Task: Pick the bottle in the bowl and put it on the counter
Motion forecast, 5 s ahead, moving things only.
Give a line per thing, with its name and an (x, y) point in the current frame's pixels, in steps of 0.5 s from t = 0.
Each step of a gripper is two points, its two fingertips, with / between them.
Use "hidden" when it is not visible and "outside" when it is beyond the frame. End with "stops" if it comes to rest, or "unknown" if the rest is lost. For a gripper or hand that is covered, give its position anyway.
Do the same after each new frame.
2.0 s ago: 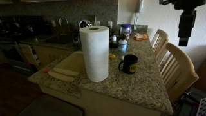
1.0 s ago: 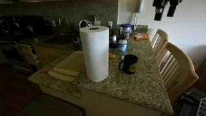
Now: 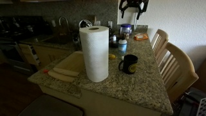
gripper: (136, 19)/(123, 18) (126, 15)/(115, 10) (124, 20)/(116, 15) (119, 20)/(109, 15) (122, 29)/(114, 26) (119, 31)/(113, 26) (112, 33)/(106, 28) (110, 34)/(104, 28) (115, 31)/(112, 26) (118, 34)/(114, 30) (121, 34)/(116, 30)

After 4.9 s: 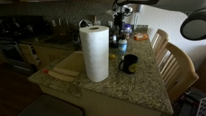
gripper: (121, 34)/(116, 31) (120, 34)/(116, 30) (122, 43)/(117, 40) (118, 36)/(115, 32) (117, 36)/(115, 31) (117, 39)/(114, 35) (117, 38)/(115, 33) (117, 37)/(115, 32) (116, 35)/(115, 29) (115, 38)/(113, 33) (115, 40)/(113, 35)

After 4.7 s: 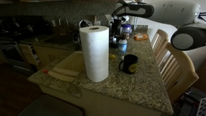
small white bottle: (114, 40) (114, 40) (114, 40) (114, 40) (114, 40) (120, 34) (135, 19) (150, 5) (143, 18) (137, 32) (137, 37)
gripper: (115, 38)/(112, 33) (116, 43)/(113, 38) (116, 43)/(113, 39) (116, 43)/(113, 39) (115, 43)/(114, 40) (115, 37)/(115, 34) (126, 18)/(126, 14) (151, 4)/(149, 2) (142, 19)/(139, 18) (137, 34)/(134, 34) (138, 39)/(138, 38)

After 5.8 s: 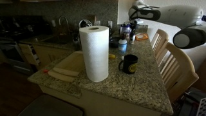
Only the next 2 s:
gripper: (132, 41)/(133, 39) (129, 41)/(131, 38) (127, 41)/(128, 38) stops

